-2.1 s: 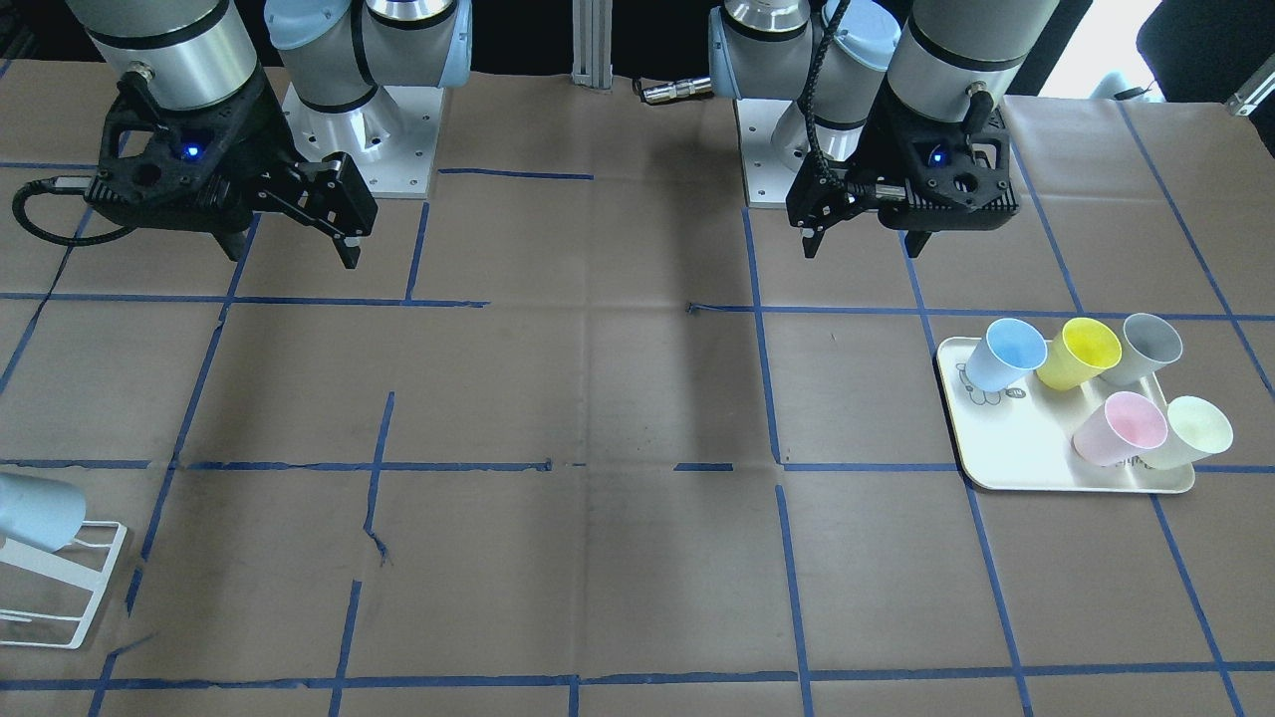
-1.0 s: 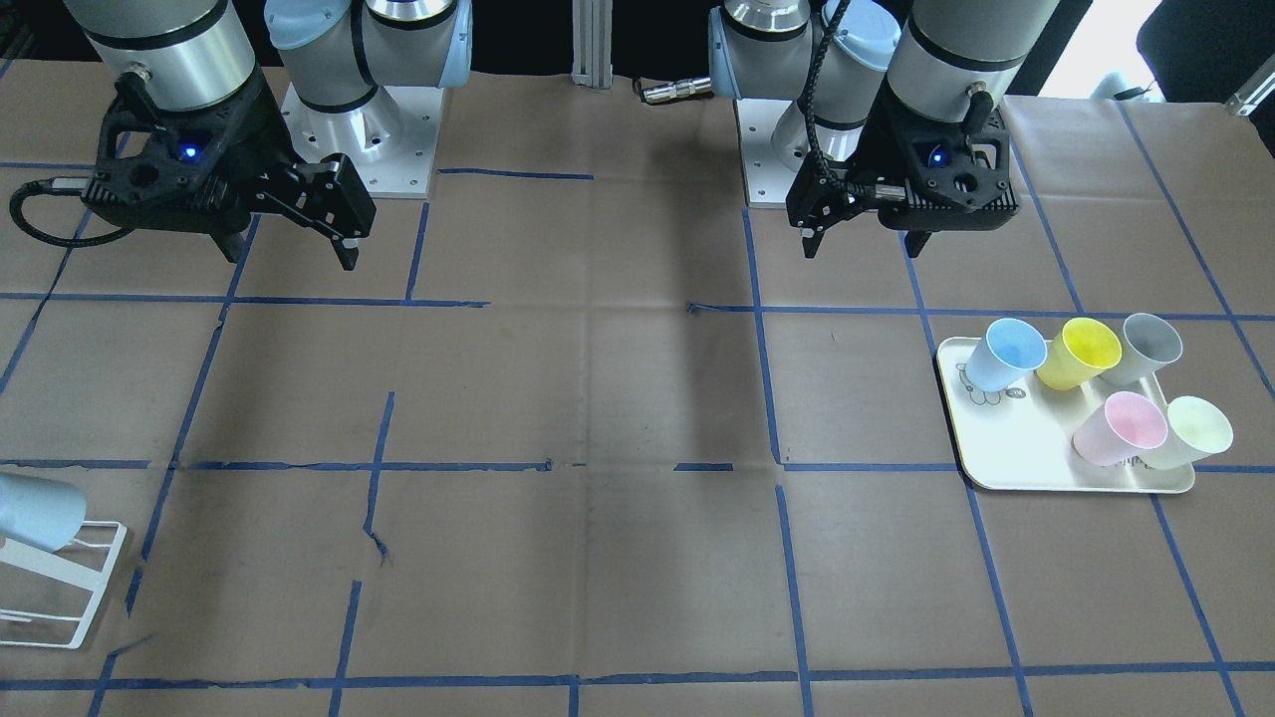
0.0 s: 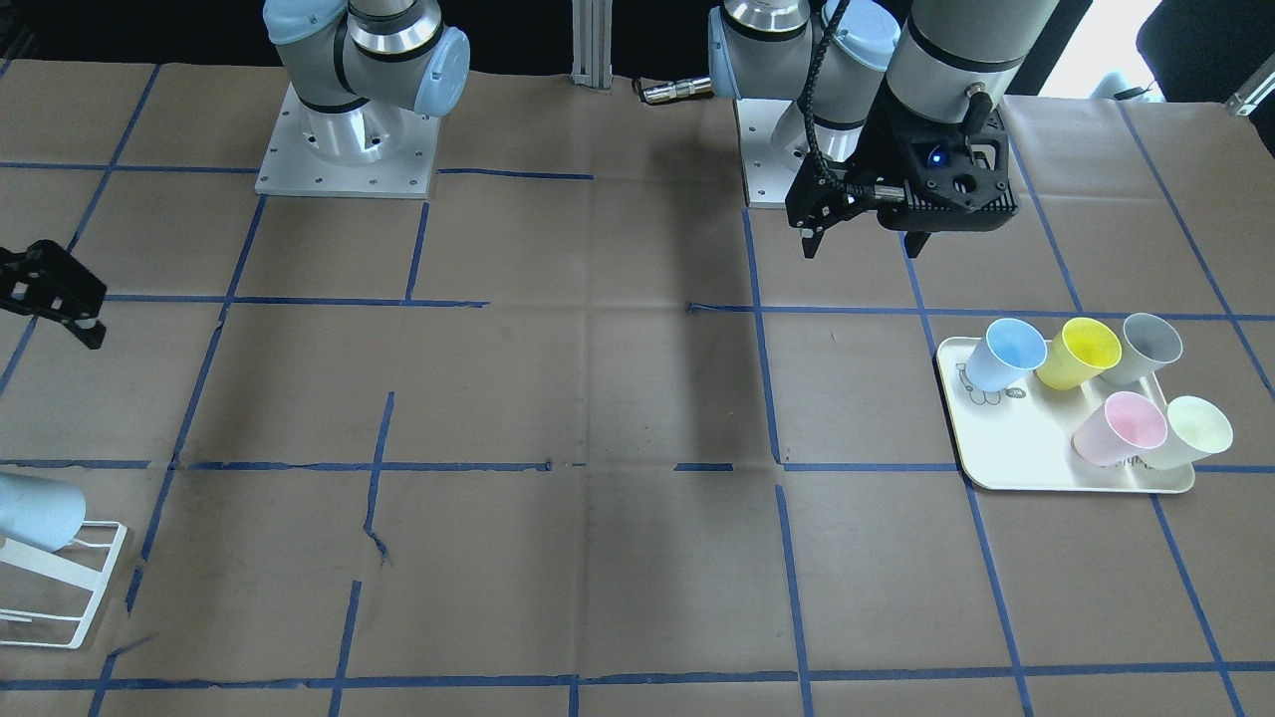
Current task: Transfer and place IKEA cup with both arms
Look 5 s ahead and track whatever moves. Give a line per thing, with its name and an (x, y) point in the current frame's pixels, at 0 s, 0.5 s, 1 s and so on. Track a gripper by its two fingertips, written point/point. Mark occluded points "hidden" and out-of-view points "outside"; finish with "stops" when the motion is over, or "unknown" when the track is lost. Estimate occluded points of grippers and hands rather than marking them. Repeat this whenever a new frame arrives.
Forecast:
light blue cup: (36, 510) (36, 510) (36, 510) (36, 510) (36, 510) (36, 510) (35, 510) (33, 511) (29, 508) (11, 477) (50, 426)
robot's right gripper: (94, 339)/outside outside outside outside (32, 479)/outside (53, 479)/outside (37, 495)/outside (37, 497)/outside (26, 496)/outside outside outside

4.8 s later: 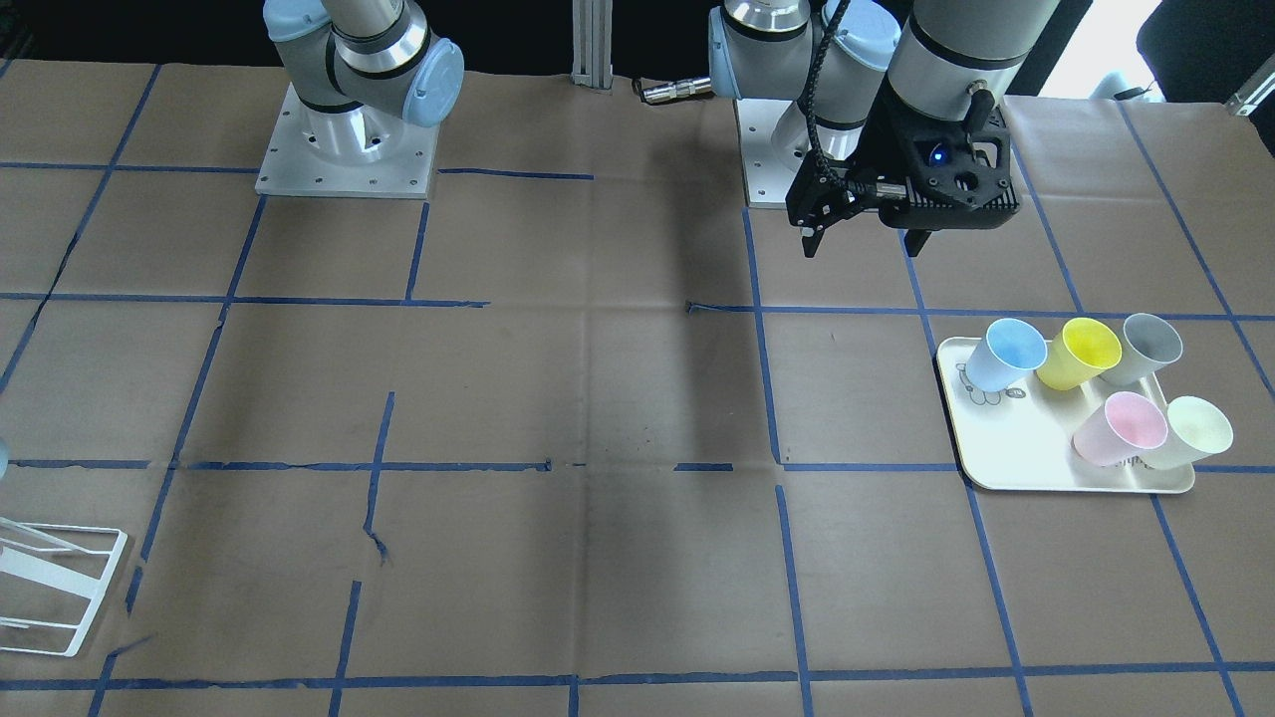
light blue cup: (0, 460) (117, 380) (233, 300) (335, 237) (396, 220) (458, 205) (512, 197) stops
robot's left gripper: (903, 252)/(811, 252) (885, 251)/(795, 248) (869, 253)/(781, 241) (869, 252)/(796, 220) (901, 242)/(856, 190) (853, 253)/(831, 193) (773, 258)/(779, 192) (712, 249)/(729, 177) (678, 236)/(692, 152) (612, 213)/(620, 123) (575, 207)/(581, 125)
robot's right gripper: outside (8, 357)/outside (209, 275)/(153, 300) (326, 190)/(301, 231) (356, 171)/(348, 223) (443, 167)/(441, 225) (486, 164)/(483, 221) stops

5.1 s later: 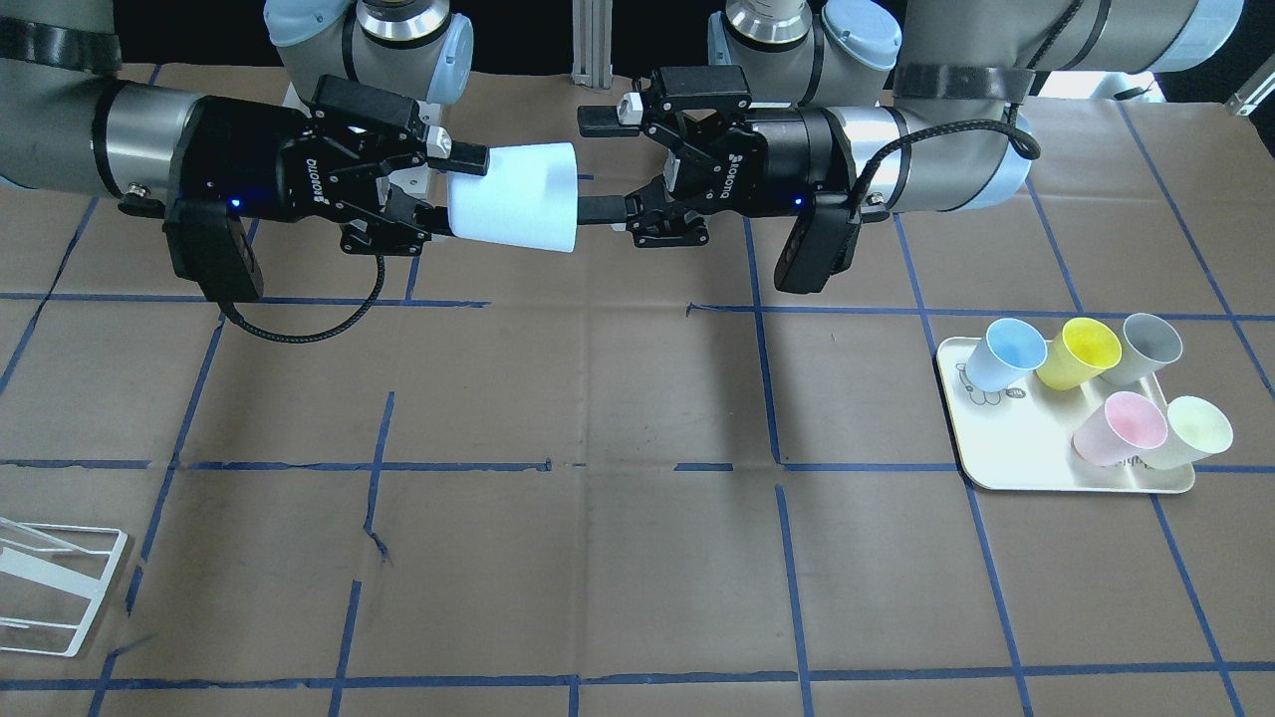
light blue cup: (516, 197) (517, 198) (519, 199) (523, 198) (536, 192) (548, 186) (674, 246) (817, 316) (944, 378) (974, 393) (1004, 407)
robot's left gripper: (572, 206)/(577, 125) (554, 195)/(555, 126) (543, 168)/(542, 153) (543, 157)/(543, 154) (543, 154)/(543, 151) (561, 144)/(561, 141) (671, 197)/(670, 194) (811, 299)/(809, 298) (942, 364)/(939, 364) (1022, 408)/(1019, 408) (1024, 415)/(1021, 415)
robot's right gripper: (488, 165)/(486, 221) (490, 164)/(487, 221) (490, 164)/(487, 221) (489, 160)/(487, 218) (471, 142)/(470, 226) (374, 166)/(378, 245) (280, 193)/(254, 249) (283, 249)/(213, 264) (338, 273)/(240, 269) (348, 290)/(245, 282) (350, 305)/(248, 295)

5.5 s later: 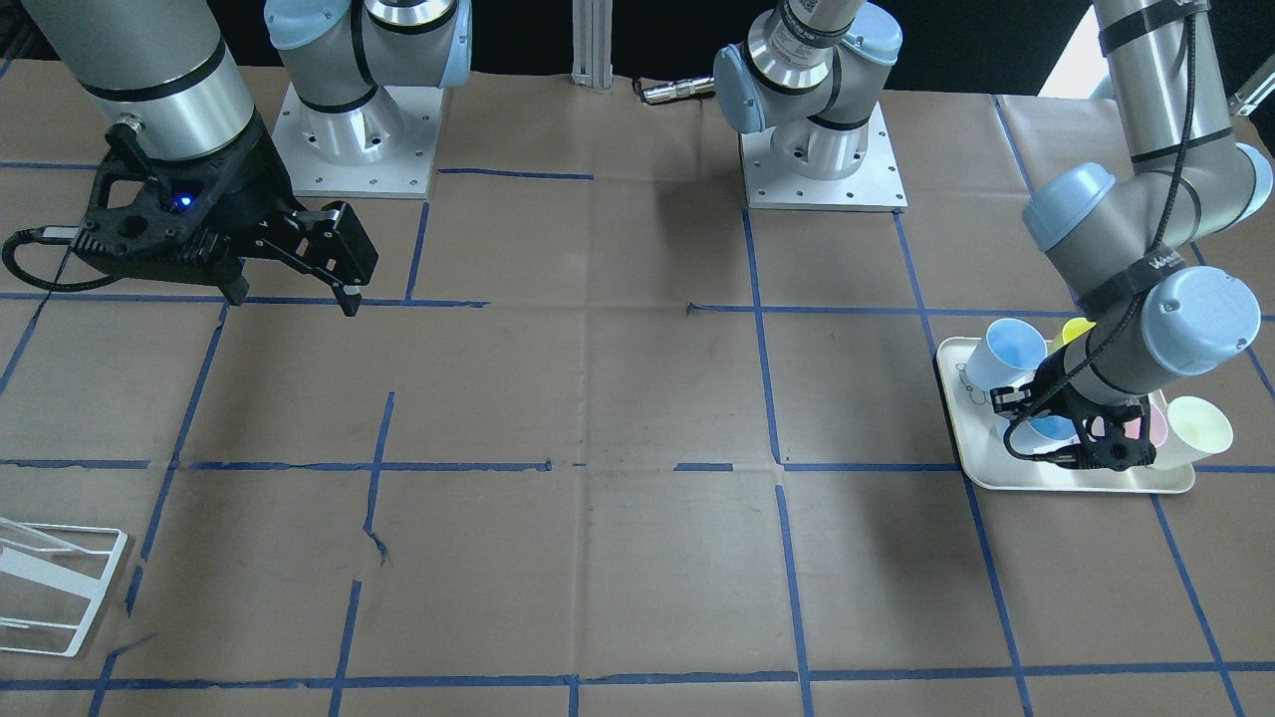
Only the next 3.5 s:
robot's left gripper: (1015, 415)/(1013, 415) (1013, 417)/(1004, 418) (1056, 414)/(994, 417) (1067, 358)/(984, 357) (982, 286)/(888, 279) (895, 238)/(800, 229) (904, 224)/(814, 218) (911, 238)/(821, 233)

